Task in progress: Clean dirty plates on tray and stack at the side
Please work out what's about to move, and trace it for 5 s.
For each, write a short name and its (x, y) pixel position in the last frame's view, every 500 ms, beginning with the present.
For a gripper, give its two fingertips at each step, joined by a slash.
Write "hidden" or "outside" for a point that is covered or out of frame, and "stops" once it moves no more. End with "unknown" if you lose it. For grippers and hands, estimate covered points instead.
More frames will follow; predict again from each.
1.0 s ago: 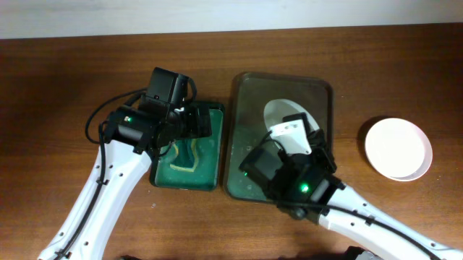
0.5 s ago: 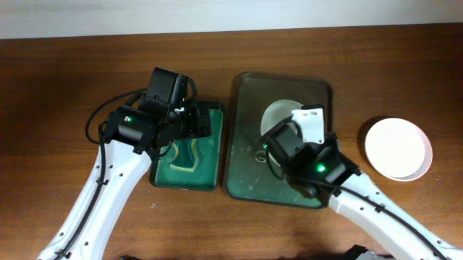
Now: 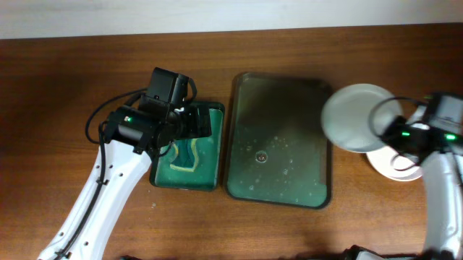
pale white plate: (361, 118) (388, 140) (399, 149) stops
robot's left gripper: (167, 124)/(206, 119) (167, 124)/(206, 120) (167, 124)/(206, 120) (167, 124)/(206, 120) (167, 124)/(206, 120) (167, 124)/(206, 120) (167, 124)/(206, 120) (167, 124)/(206, 120) (109, 126)/(152, 114) (105, 165)/(143, 156) (111, 169)/(147, 160)
robot's right gripper: (392, 137)/(392, 137) (408, 161)/(415, 175) (340, 122)/(352, 124) (295, 140)/(327, 126) (302, 145)/(337, 122) (314, 173)/(353, 147) (301, 174)/(335, 153) stops

